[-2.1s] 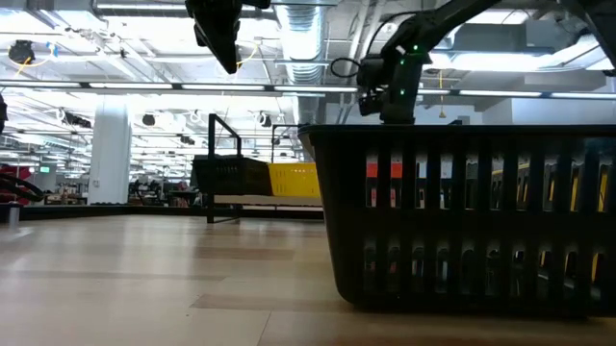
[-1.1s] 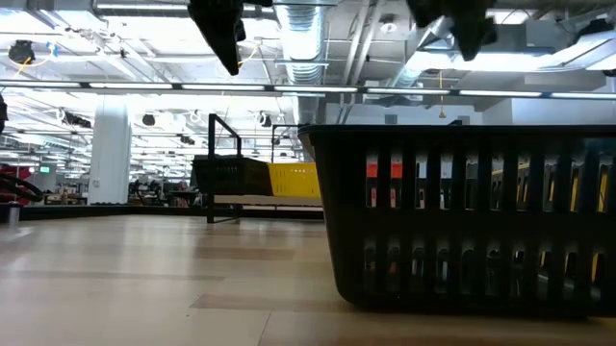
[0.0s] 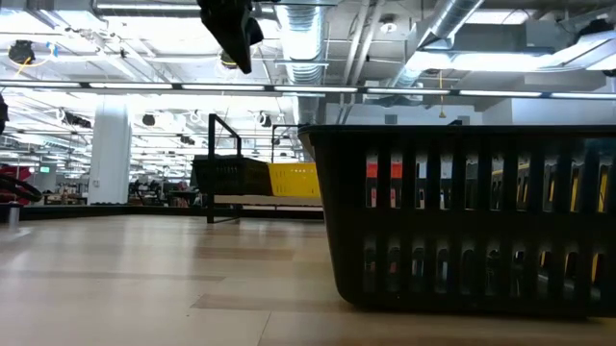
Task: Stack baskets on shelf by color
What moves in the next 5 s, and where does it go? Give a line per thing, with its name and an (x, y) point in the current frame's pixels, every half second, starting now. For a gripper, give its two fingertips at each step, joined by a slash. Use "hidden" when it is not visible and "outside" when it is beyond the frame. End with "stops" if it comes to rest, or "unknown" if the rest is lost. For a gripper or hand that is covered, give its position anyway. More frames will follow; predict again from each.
red basket: hidden hidden hidden hidden hidden (457, 12) (440, 18) (411, 29) (372, 77) (368, 102) (368, 126)
robot's left gripper: (247, 72)/(247, 72) (259, 75)/(259, 75) (260, 70)/(260, 70) (260, 70)/(260, 70) (260, 70)/(260, 70) (257, 71)/(257, 71) (246, 74)/(246, 74) (240, 76)/(240, 76) (240, 76)/(240, 76) (232, 78)/(232, 78) (232, 78)/(232, 78)
robot's right gripper: outside outside outside outside outside (570, 42)/(571, 42) outside (421, 5)/(421, 5) (379, 78)/(379, 78) (383, 94)/(383, 95) (388, 127)/(389, 127)

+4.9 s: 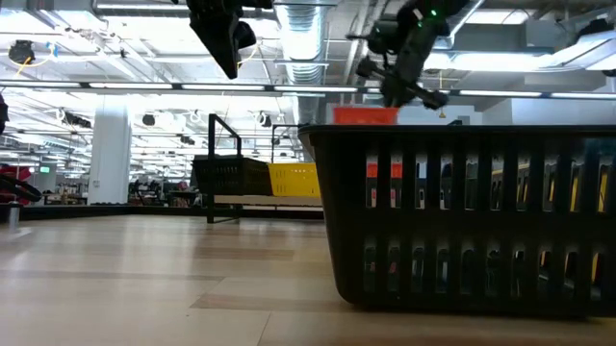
red basket: (366, 125) (378, 131) (380, 162) (384, 173) (387, 176) (387, 176) (387, 176) (387, 176) (390, 176) (395, 177) (398, 177)
red basket: (379, 180) (379, 180) (379, 180) (382, 180) (386, 181) (386, 181) (386, 181) (386, 181) (389, 181) (394, 181) (398, 181)
robot's right gripper: (380, 122)/(380, 122) (401, 125)/(402, 125) (406, 146)/(407, 146) (403, 152)/(405, 153) (400, 152)/(409, 155) (379, 119)/(387, 124) (363, 98)/(367, 101) (381, 156)/(382, 156) (398, 168)/(398, 168) (405, 169)/(405, 169) (398, 170)/(398, 170)

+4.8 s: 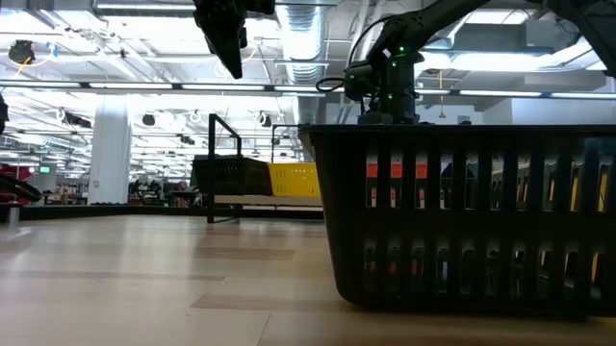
yellow basket: (300, 180) (300, 180) (300, 180) (300, 180) (300, 180) (312, 179) (321, 179) stops
robot's right gripper: (402, 169)/(402, 169) (403, 170)/(403, 170) (406, 171)/(406, 171) (343, 129)/(343, 129) (316, 162)/(316, 162) (323, 177)/(323, 177) (344, 182)/(344, 182) (321, 160)/(321, 160) (324, 161)/(324, 161) (329, 163)/(329, 163) (330, 163)/(330, 163)

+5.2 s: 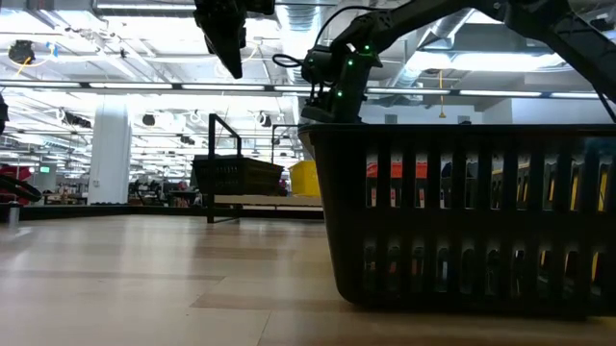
yellow basket: (322, 179) (325, 179) (333, 179) (333, 179) (337, 180) stops
robot's right gripper: (330, 163)/(330, 163) (336, 181)/(336, 181) (338, 181)/(338, 181) (332, 177)/(332, 177) (322, 163)/(322, 163) (320, 157)/(320, 157) (321, 174)/(321, 174) (316, 165)/(316, 165) (276, 131)/(276, 131) (257, 145)/(257, 145) (258, 161)/(258, 161)

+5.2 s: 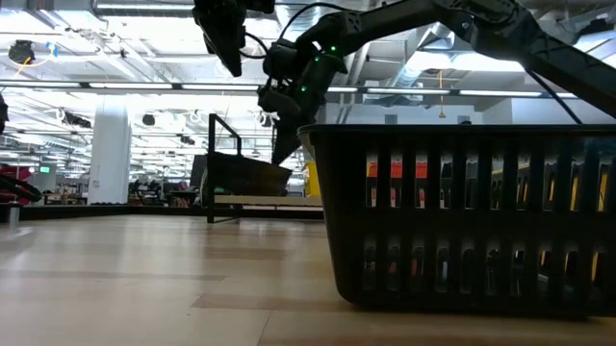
black basket: (248, 176) (246, 177) (246, 177) (246, 177) (246, 177) (253, 177) (267, 177) (274, 177) stops
robot's right gripper: (276, 162)/(276, 162) (265, 146)/(265, 146) (264, 147)/(264, 147) (263, 151)/(263, 151) (258, 149)/(258, 149) (254, 177)/(254, 177) (270, 177)/(270, 177) (271, 170)/(271, 170) (265, 157)/(265, 157) (265, 154)/(265, 154) (262, 153)/(262, 153)

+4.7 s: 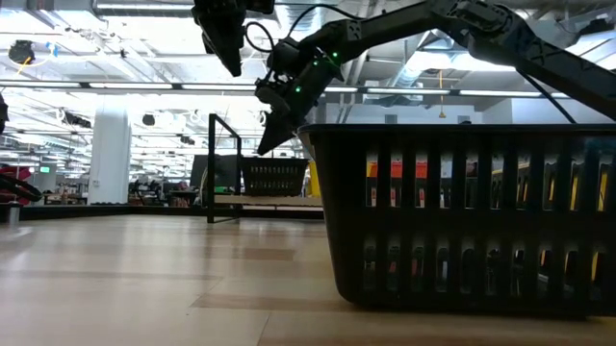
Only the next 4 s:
yellow basket: hidden hidden hidden hidden hidden hidden hidden (5, 197) (102, 142)
robot's left gripper: (237, 76)/(237, 76) (236, 76)/(236, 76) (170, 64)/(170, 64) (66, 57)/(66, 57) (3, 122)/outside outside outside outside (109, 176)/(109, 176)
robot's right gripper: (261, 152)/(261, 152) (266, 157)/(266, 157) (320, 92)/(320, 92) outside outside outside outside outside outside

